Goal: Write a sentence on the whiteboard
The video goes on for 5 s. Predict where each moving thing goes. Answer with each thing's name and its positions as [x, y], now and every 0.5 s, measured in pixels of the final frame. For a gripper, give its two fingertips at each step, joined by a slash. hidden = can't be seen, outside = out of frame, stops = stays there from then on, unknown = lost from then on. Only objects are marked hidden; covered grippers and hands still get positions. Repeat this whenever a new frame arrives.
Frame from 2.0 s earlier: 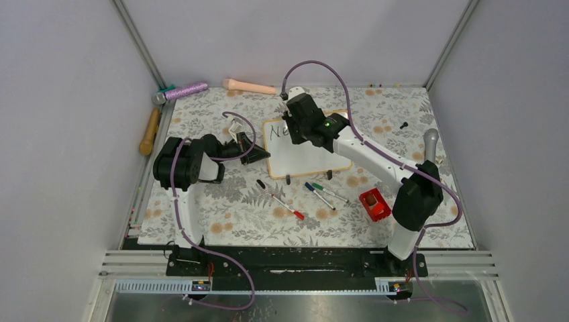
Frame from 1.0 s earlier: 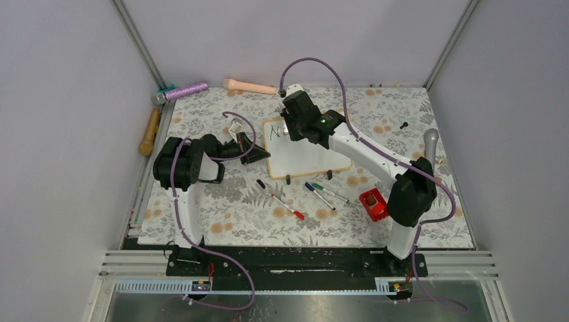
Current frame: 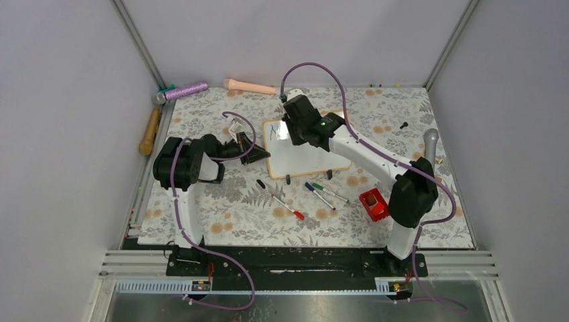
robot's right gripper: [295, 136]/[298, 135] [296, 135]/[298, 134] [297, 132]/[299, 131] [299, 137]/[301, 136] [300, 138]/[302, 137] [300, 131]/[302, 130] [303, 133]/[305, 132] [310, 134]/[312, 134] [315, 137]/[317, 136] stops

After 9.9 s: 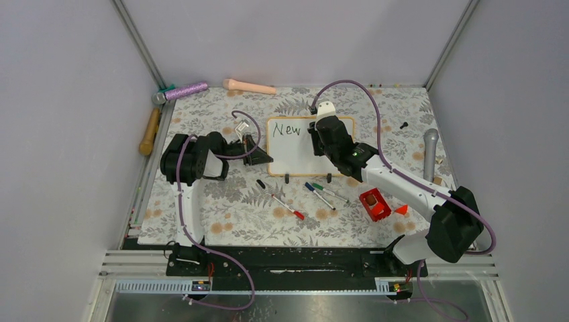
robot's right gripper: [315, 139]/[317, 138] [310, 144]/[312, 144] [309, 143]/[311, 142] [313, 147]/[316, 146] [320, 153]/[322, 153] [313, 151]/[316, 151] [299, 148]/[302, 148] stops

